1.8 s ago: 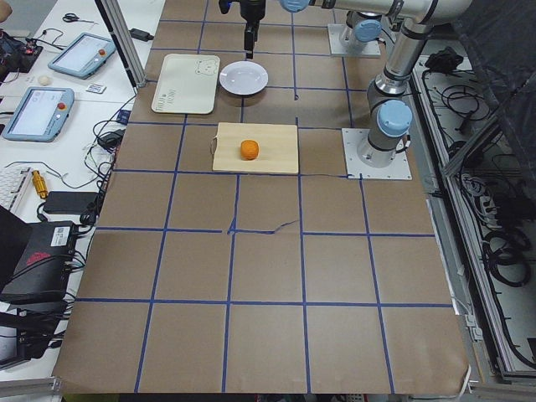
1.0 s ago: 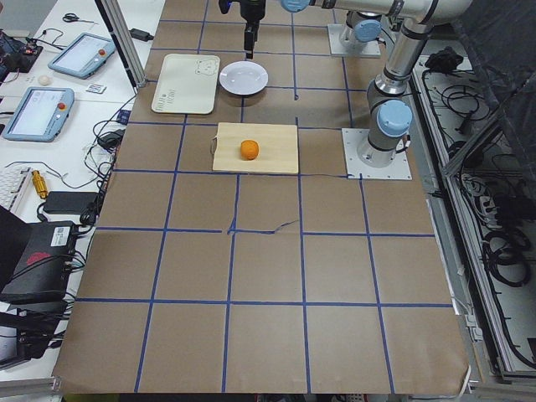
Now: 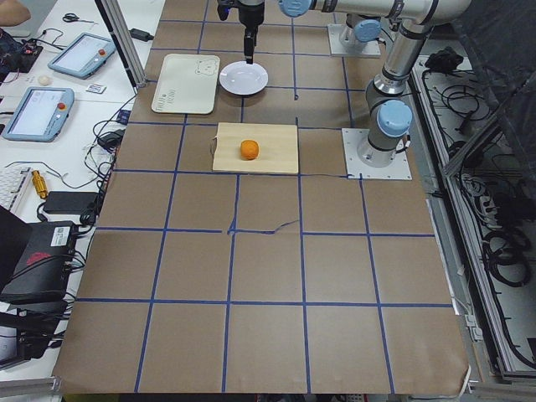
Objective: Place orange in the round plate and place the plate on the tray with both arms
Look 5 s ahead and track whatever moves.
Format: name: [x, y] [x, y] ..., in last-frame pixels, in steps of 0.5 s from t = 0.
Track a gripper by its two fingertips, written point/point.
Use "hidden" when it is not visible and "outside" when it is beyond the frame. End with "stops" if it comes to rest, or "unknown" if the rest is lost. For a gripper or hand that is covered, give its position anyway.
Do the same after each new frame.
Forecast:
orange: [250, 150] [250, 150] [250, 150] [249, 148] [247, 144] [245, 140] [243, 117] [241, 83] [242, 80] [243, 78] [244, 76]
right black gripper: [250, 64]/[248, 56] [243, 91]/[242, 81] [241, 131]/[237, 125] [242, 147]/[236, 143] [242, 147]/[235, 143] [241, 147]/[234, 143] [240, 125]/[234, 122] [239, 93]/[234, 88] [240, 85]/[236, 80] [241, 78]/[238, 72] [243, 70]/[240, 64]

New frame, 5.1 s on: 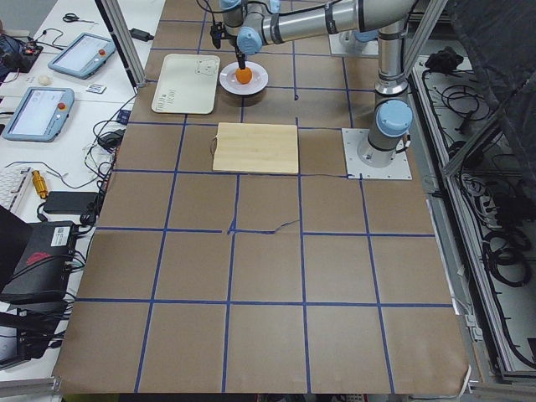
orange: [244, 75] [244, 75] [244, 75] [244, 75] [244, 75] [244, 75] [244, 75] [244, 79] [245, 84] [238, 79] [222, 76]
white round plate: [244, 78] [244, 78] [244, 78] [244, 78] [244, 78] [244, 78] [244, 78] [243, 79] [241, 79] [234, 73] [220, 69]
right black gripper: [243, 70]/[240, 64] [257, 61]/[255, 54] [261, 59]/[259, 51] [257, 60]/[256, 52] [254, 61]/[253, 54] stops
left black gripper: outside outside outside outside [248, 58]/[254, 56] [249, 60]/[253, 58] [250, 64]/[252, 61] [250, 65]/[252, 62] [250, 66]/[251, 63] [243, 58]/[245, 55] [229, 54]/[232, 50]

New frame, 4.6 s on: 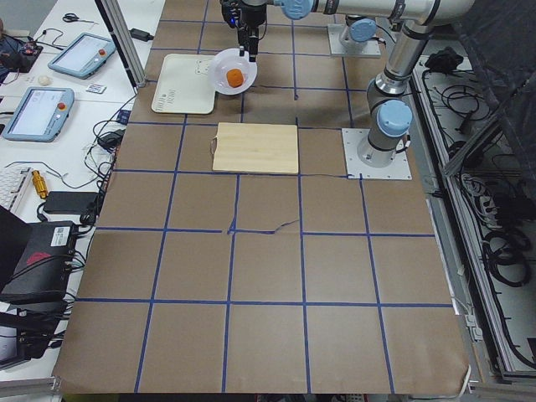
orange: [235, 78] [217, 75] [200, 72] [189, 72] [189, 77] [193, 80] [192, 77] [192, 75] [195, 72] stops
white round plate: [232, 71] [215, 68] [199, 65] [189, 66] [187, 70] [189, 74] stops
left black gripper: [241, 56]/[244, 53] [225, 53]/[228, 49] [209, 49]/[212, 46] [199, 51]/[202, 47] [197, 55]/[200, 52] [196, 50]/[200, 48] [194, 28]/[201, 28] [192, 6]/[202, 9] outside outside outside

